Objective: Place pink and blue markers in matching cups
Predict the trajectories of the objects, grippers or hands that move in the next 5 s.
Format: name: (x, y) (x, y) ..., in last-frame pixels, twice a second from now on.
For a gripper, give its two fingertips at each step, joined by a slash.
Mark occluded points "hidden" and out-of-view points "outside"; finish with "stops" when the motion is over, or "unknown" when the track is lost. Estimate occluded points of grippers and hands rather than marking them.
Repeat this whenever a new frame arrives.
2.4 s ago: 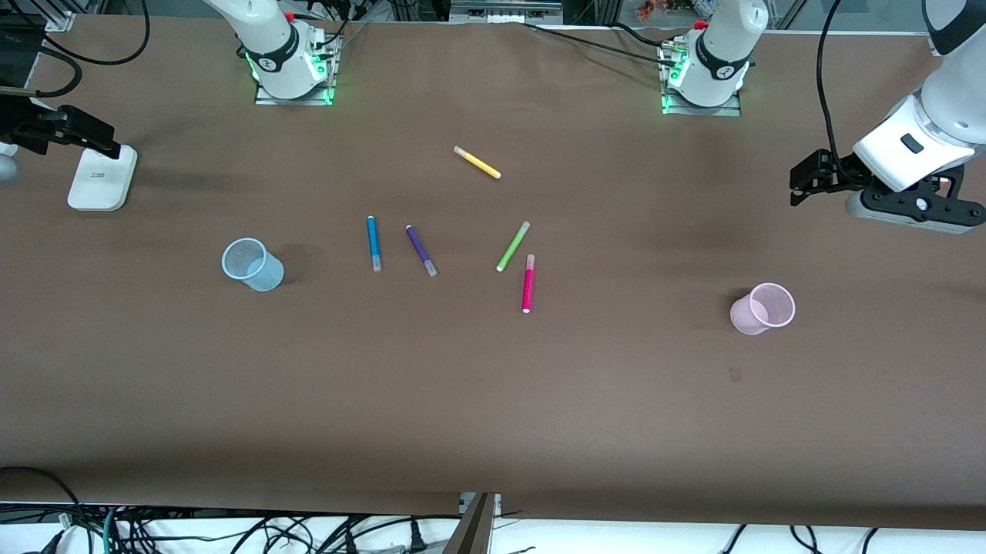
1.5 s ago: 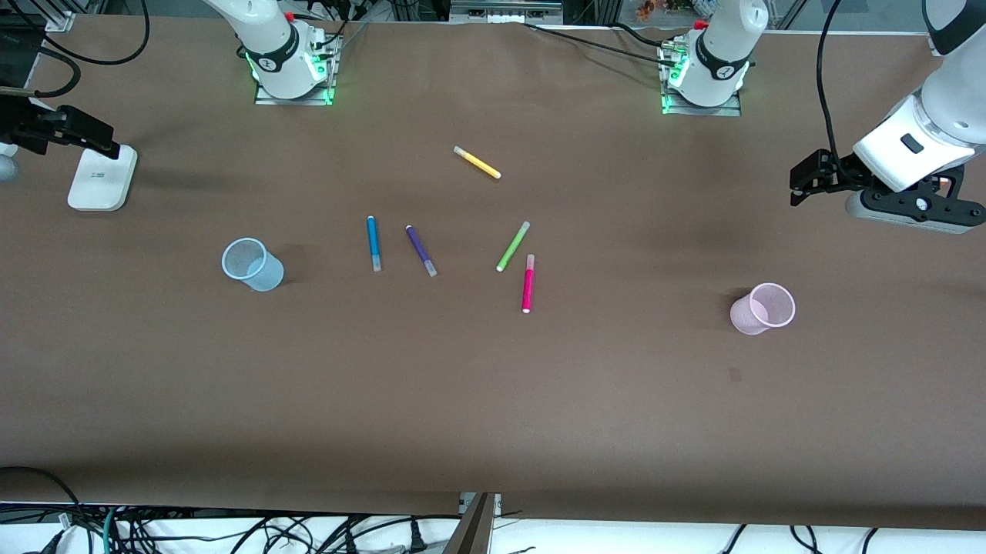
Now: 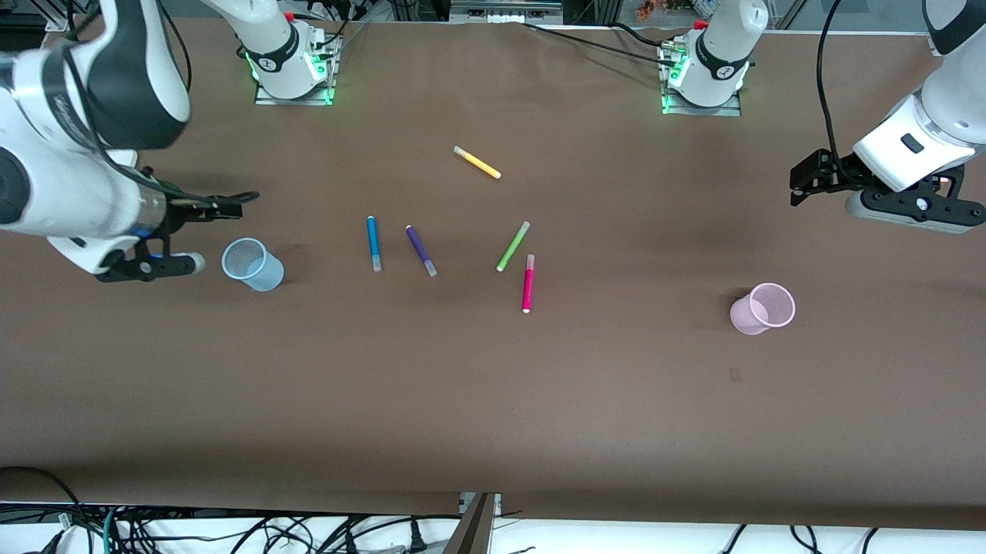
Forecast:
blue marker: (373, 243) (373, 243) (373, 243) (373, 243) (373, 243) (373, 243) (373, 243) (373, 243) (365, 249) (328, 247) hidden
robot's left gripper: (794, 200)/(858, 211) (794, 200)/(858, 211) (794, 200)/(858, 211) (794, 200)/(858, 211) (794, 200)/(858, 211) (719, 213)/(774, 230) (662, 254)/(709, 273) (592, 279)/(634, 299) (542, 279)/(581, 295) (523, 266)/(560, 280) (521, 258)/(553, 272)
robot's right gripper: (178, 217)/(233, 213) (245, 260)/(295, 252) (291, 286)/(336, 277) (326, 287)/(368, 277) (344, 276)/(385, 270) (351, 269)/(390, 262) (360, 266)/(381, 263) (368, 266)/(374, 265) (363, 276)/(370, 275) (332, 273)/(340, 271) (290, 276)/(296, 271)

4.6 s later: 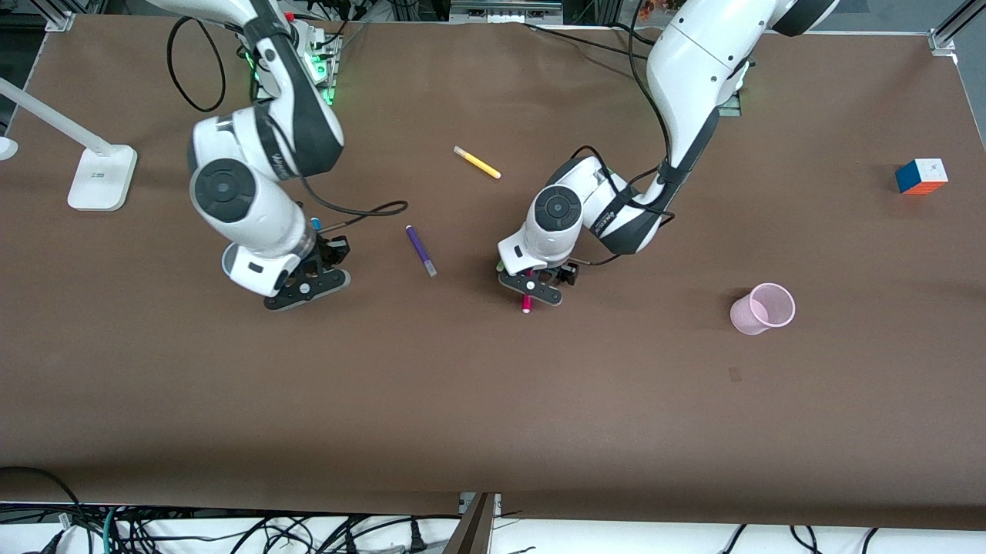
blue marker: (314, 245) hidden (234, 265) (237, 259) (241, 255) (246, 251) (249, 254) (251, 259) stops
pink marker: (528, 283) (528, 283) (533, 283) (577, 284) (663, 292) (758, 303) (775, 306) stops
robot's left gripper: (522, 264)/(558, 278) (522, 257)/(547, 269) (535, 263)/(541, 266) (576, 256)/(583, 258) (685, 266)/(694, 270) (800, 258)/(808, 265) (824, 268)/(830, 275) (813, 274)/(818, 282) (814, 279)/(819, 287) (806, 270)/(826, 301) (786, 261)/(821, 297)
robot's right gripper: (322, 273)/(329, 270) (276, 274)/(282, 268) (251, 275)/(254, 267) (251, 267)/(252, 259) (252, 249)/(252, 241) (249, 240)/(248, 232) (252, 252)/(250, 230) (212, 281)/(222, 234) (192, 265)/(226, 237) (188, 229)/(235, 228) (144, 188)/(199, 193)

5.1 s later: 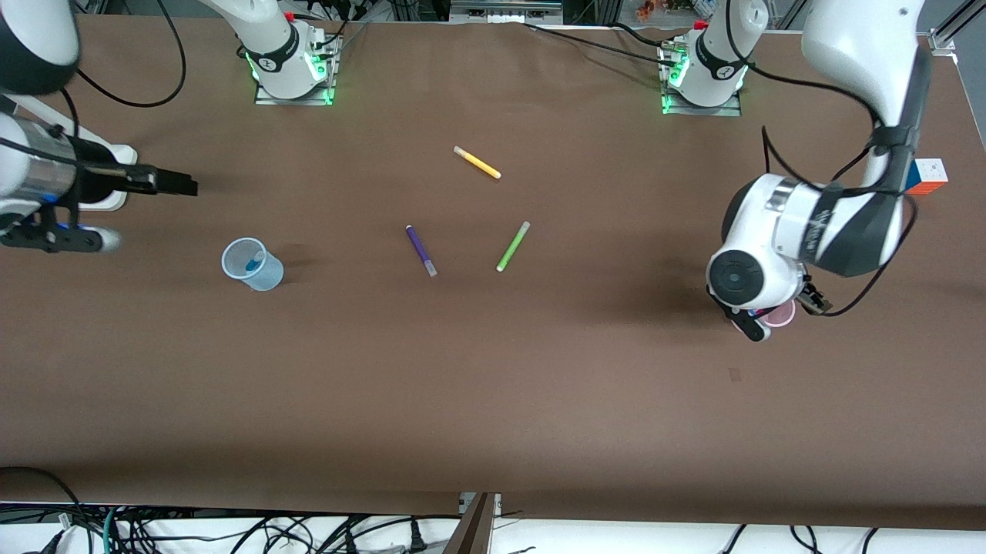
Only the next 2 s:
robot's left gripper: (781, 258)/(818, 294) (762, 242)/(809, 275) (805, 216)/(868, 240) (823, 244)/(887, 254) (793, 208)/(858, 212)
robot's right gripper: (136, 184)/(191, 189) (58, 137)/(121, 146) (73, 128)/(135, 135) (74, 133)/(136, 140) (72, 137)/(134, 145)

